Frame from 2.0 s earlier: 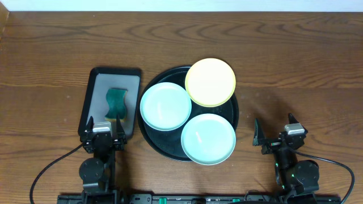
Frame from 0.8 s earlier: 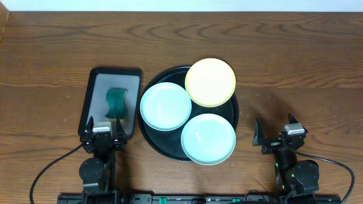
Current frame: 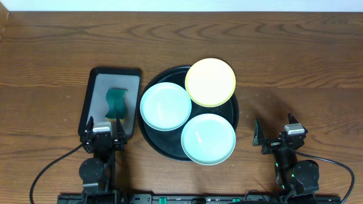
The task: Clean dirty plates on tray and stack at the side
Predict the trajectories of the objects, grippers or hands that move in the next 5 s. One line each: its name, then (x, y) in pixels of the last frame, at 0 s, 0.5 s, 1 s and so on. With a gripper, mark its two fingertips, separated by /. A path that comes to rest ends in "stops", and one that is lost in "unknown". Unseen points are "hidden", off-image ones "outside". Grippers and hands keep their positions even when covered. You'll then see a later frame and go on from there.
robot's left gripper: (93, 118)/(117, 116) (93, 118)/(117, 116) (93, 118)/(117, 116) (93, 118)/(117, 116) (83, 81)/(109, 81) (89, 78)/(114, 79) (101, 86)/(124, 86) (95, 99)/(117, 94) (89, 99)/(111, 93) (100, 103)/(115, 100) (116, 107)/(119, 107)
robot's right gripper: (257, 118)/(288, 114) (257, 118)/(288, 114) (258, 117)/(289, 114) (263, 115)/(295, 114) (271, 107)/(306, 106) (249, 73)/(280, 71) (217, 75)/(230, 76) (191, 104)/(200, 104) (190, 106)/(191, 106) stops

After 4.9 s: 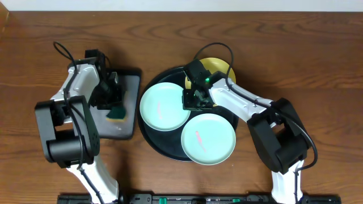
green and yellow sponge: (116, 104) (113, 100) (107, 88) (117, 92) (155, 104) (163, 112) (163, 109) (151, 95) (121, 75) (111, 78) (112, 79)
light green plate: (165, 107) (165, 107) (165, 107) (165, 107) (165, 107) (166, 108) (165, 107) (165, 107) (165, 104) (168, 86) (166, 69)
robot's left gripper: (112, 108)/(121, 107) (115, 103)/(116, 103) (106, 87)/(108, 87) (112, 89)/(114, 88) (155, 104)/(156, 104) (165, 110)/(166, 110) (157, 109)/(158, 109) (154, 102)/(155, 102) (111, 74)/(112, 73) (106, 76)/(108, 75) (107, 77)/(108, 76)
robot's right gripper: (189, 106)/(189, 106) (189, 106)/(189, 106) (189, 106)/(189, 106) (189, 106)/(189, 106) (189, 106)/(190, 106) (189, 106)/(190, 106) (189, 106)/(190, 106) (189, 106)/(190, 106) (189, 102)/(189, 102) (193, 82)/(193, 82) (190, 67)/(190, 67)

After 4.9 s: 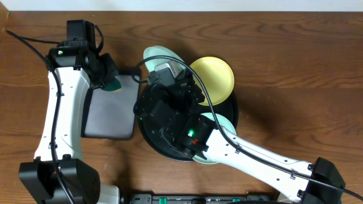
green and yellow sponge: (112, 79) (112, 79) (112, 79) (112, 79) (112, 79) (112, 79) (112, 79) (112, 79) (114, 80) (126, 90) (143, 107)
light green plate: (165, 65) (172, 86) (263, 72) (264, 95) (264, 104) stops
light green plate: (209, 138) (209, 138) (209, 138) (209, 138) (209, 138) (209, 138) (192, 120) (175, 118) (167, 121) stops
robot's left gripper: (107, 77)/(108, 76) (107, 77)/(108, 76) (107, 77)/(108, 76) (107, 77)/(108, 76) (107, 77)/(108, 76) (107, 77)/(108, 76) (107, 77)/(108, 76) (107, 77)/(108, 76) (110, 78)/(111, 77) (112, 79)/(113, 78) (149, 109)/(150, 109)
robot's right gripper: (189, 68)/(189, 68) (192, 84)/(192, 84) (297, 78)/(297, 78) (292, 106)/(292, 106) (265, 103)/(276, 107) (227, 138)/(238, 138) (229, 141)/(229, 141) (195, 115)/(195, 115) (190, 113)/(193, 113) stops

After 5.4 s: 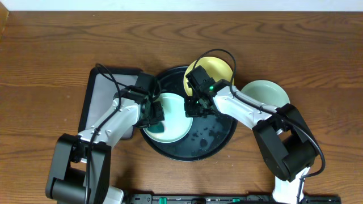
green and yellow sponge: (157, 121) (164, 117) (157, 120) (158, 114) (158, 112) (160, 113) (161, 113) (136, 93) (129, 93) stops
light green plate: (167, 118) (167, 118) (167, 118) (167, 118) (167, 118) (167, 118) (168, 118) (169, 115) (176, 100) (177, 86) (177, 72)
robot's left gripper: (155, 120)/(156, 120) (161, 114)/(162, 114) (156, 122)/(157, 122) (158, 107)/(159, 107) (167, 120)/(168, 120) (151, 114)/(152, 114) (169, 112)/(170, 112) (130, 91)/(131, 90) (125, 91)/(126, 91) stops
robot's right gripper: (191, 112)/(191, 112) (191, 112)/(191, 112) (191, 111)/(191, 111) (191, 111)/(191, 111) (191, 111)/(191, 111) (191, 111)/(191, 111) (191, 111)/(191, 111) (192, 111)/(192, 111) (199, 91)/(199, 91) (202, 77)/(202, 77) (199, 75)/(199, 75)

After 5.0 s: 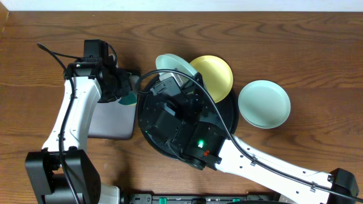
green and yellow sponge: (128, 92) (128, 92) (128, 92) (128, 92) (128, 92) (128, 92) (128, 91) (128, 91) (139, 97) (154, 105) (170, 110)
light green plate: (177, 72) (187, 96) (271, 84) (271, 101) (265, 103) stops
yellow plate: (208, 80) (208, 80) (208, 80) (208, 80) (208, 80) (207, 80) (206, 81) (189, 96) (181, 102) (178, 105) (174, 108)
robot's left gripper: (125, 91)/(126, 91) (124, 91)/(126, 91) (124, 91)/(126, 91) (124, 91)/(126, 91) (124, 91)/(126, 91) (124, 90)/(126, 89) (124, 90)/(126, 89) (124, 89)/(126, 88) (130, 89)/(131, 89) (157, 97)/(158, 97) (170, 110)/(171, 110)
robot's right gripper: (199, 75)/(199, 75) (209, 84)/(209, 84) (303, 91)/(303, 91) (295, 110)/(298, 112) (271, 83)/(281, 87) (226, 73)/(237, 73) (227, 75)/(227, 75) (213, 88)/(213, 88) (198, 105)/(198, 105) stops

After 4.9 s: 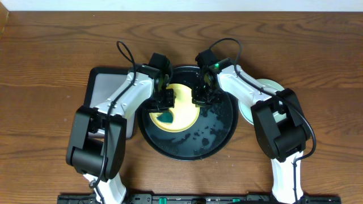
green and yellow sponge: (166, 111) (175, 106) (175, 101) (173, 103) (169, 111) (168, 102) (168, 104) (169, 109) (170, 114) (168, 97) (146, 84)
robot's left gripper: (166, 110)/(167, 110) (160, 102)/(162, 102) (174, 111)/(175, 111) (165, 94)/(167, 94) (175, 112)/(177, 112) (166, 96)/(167, 96) (167, 116)/(168, 116) (165, 96)/(166, 96) (171, 114)/(172, 114) (166, 94)/(167, 94) (141, 82)/(143, 81)

